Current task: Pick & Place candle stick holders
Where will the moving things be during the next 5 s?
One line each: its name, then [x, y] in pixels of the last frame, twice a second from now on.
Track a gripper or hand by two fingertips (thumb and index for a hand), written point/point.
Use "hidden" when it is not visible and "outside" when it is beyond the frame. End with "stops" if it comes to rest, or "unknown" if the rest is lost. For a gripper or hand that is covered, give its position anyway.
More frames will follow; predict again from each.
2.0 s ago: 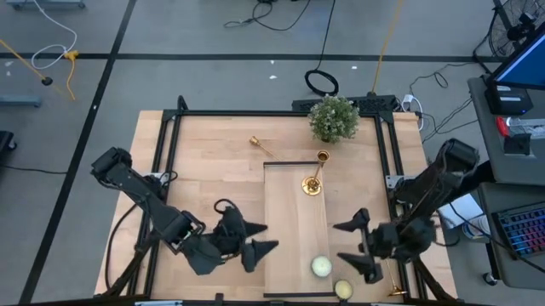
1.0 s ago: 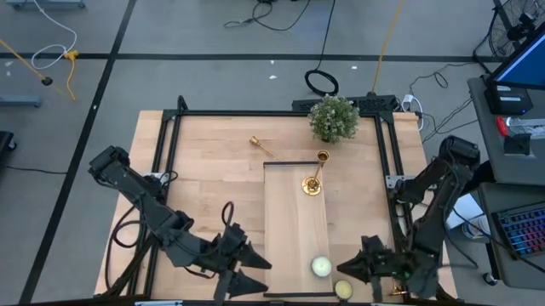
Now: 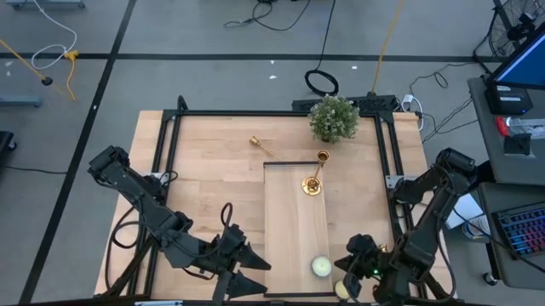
robot's left gripper: [272, 270]/[267, 291] [271, 270]/[266, 292] [271, 270]/[266, 292] [271, 270]/[266, 292] [271, 269]/[266, 292] [264, 266]/[265, 288] [269, 263]/[270, 275] [287, 265]/[287, 265] [297, 259]/[297, 260] [299, 269]/[299, 269] [302, 266]/[302, 266]
robot's right gripper: [335, 264]/[335, 264] [331, 264]/[331, 264] [328, 266]/[328, 266] [328, 260]/[328, 260] [322, 248]/[322, 248] [312, 241]/[312, 241] [328, 251]/[328, 251] [334, 258]/[334, 258] [340, 259]/[340, 259] stops

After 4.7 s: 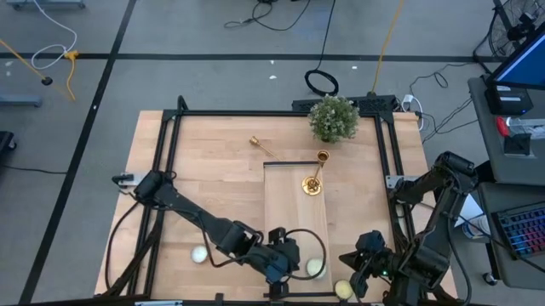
robot's left gripper: [299, 268]/[299, 268] [301, 269]/[301, 269] [304, 269]/[304, 269] [306, 268]/[306, 268] [295, 258]/[295, 258] [291, 239]/[291, 239] [270, 196]/[270, 196] [253, 233]/[253, 233] [277, 209]/[277, 209] [294, 225]/[294, 225] [299, 168]/[299, 168]
robot's right gripper: [339, 257]/[339, 257] [340, 257]/[340, 257] [340, 257]/[340, 257] [340, 257]/[340, 257] [340, 257]/[340, 257] [329, 255]/[329, 255] [319, 260]/[319, 260] [322, 264]/[322, 264] [320, 260]/[320, 260] [329, 231]/[329, 231] [346, 194]/[346, 194]

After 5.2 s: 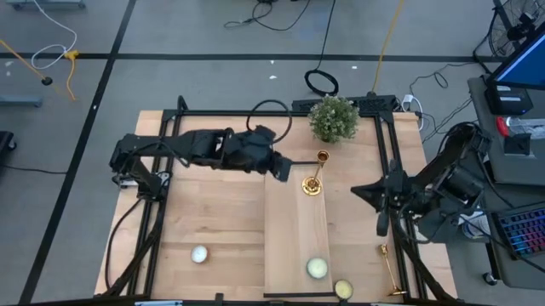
robot's left gripper: [292, 159]/[292, 159] [265, 134]/[265, 134] [259, 137]/[259, 137] [253, 138]/[253, 138] [256, 138]/[256, 139] [256, 136]/[254, 144] [245, 147]/[243, 158] [249, 143]/[247, 152] [262, 115]/[266, 123] [257, 109]/[263, 113] [260, 111]/[262, 119]
robot's right gripper: [350, 188]/[350, 188] [345, 180]/[345, 180] [348, 170]/[348, 170] [348, 165]/[348, 165] [347, 163]/[347, 163] [347, 163]/[347, 163] [347, 161]/[347, 161] [345, 159]/[345, 159] [344, 158]/[344, 158] stops

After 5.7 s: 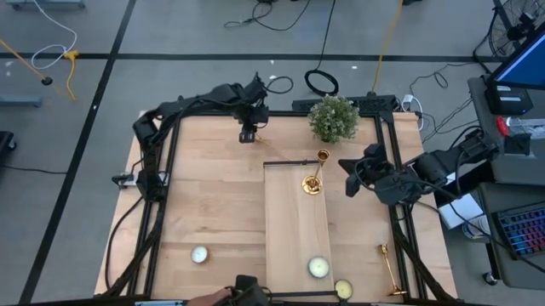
robot's left gripper: [256, 124]/[256, 131] [252, 125]/[255, 131] [251, 135]/[257, 134] [246, 144]/[252, 143] [247, 143]/[253, 142] [230, 139]/[236, 140] [224, 148]/[229, 151] [230, 155]/[232, 157] [235, 169]/[235, 169] [245, 183]/[245, 183] [256, 201]/[256, 201]
robot's right gripper: [339, 160]/[339, 160] [338, 160]/[338, 160] [337, 159]/[337, 159] [336, 160]/[336, 160] [336, 163]/[336, 163] [336, 163]/[336, 163] [336, 163]/[336, 163] [335, 168]/[335, 168] [336, 175]/[336, 175] [337, 178]/[337, 178] [338, 183]/[338, 183]

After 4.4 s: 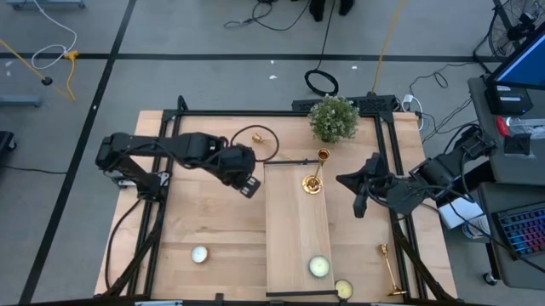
robot's left gripper: [245, 182]/[245, 182] [251, 197]/[251, 197] [261, 206]/[261, 206] [262, 206]/[262, 206] [263, 204]/[263, 204] [265, 204]/[265, 204] [264, 206]/[264, 206] [264, 205]/[264, 205] [271, 209]/[271, 209] [265, 194]/[265, 194] [260, 152]/[260, 152]

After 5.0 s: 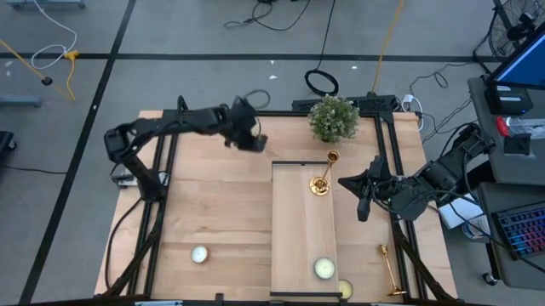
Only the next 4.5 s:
human hand: outside outside outside [251, 300]/[246, 289] [246, 303]/[246, 289] outside outside outside [254, 304]/[256, 299] [256, 304]/[260, 299]
robot's left gripper: [260, 152]/[260, 152] [255, 132]/[255, 132] [262, 127]/[262, 127] [261, 133]/[261, 134] [260, 134]/[260, 137] [260, 138]/[258, 146] [263, 142]/[260, 152] [270, 139]/[267, 149] [267, 143]/[265, 153] [271, 144]/[269, 153]
robot's right gripper: [339, 180]/[339, 180] [338, 169]/[338, 169] [337, 163]/[337, 163] [337, 163]/[337, 163] [337, 163]/[337, 163] [337, 163]/[337, 163] [336, 163]/[336, 163] [333, 166]/[333, 166] stops

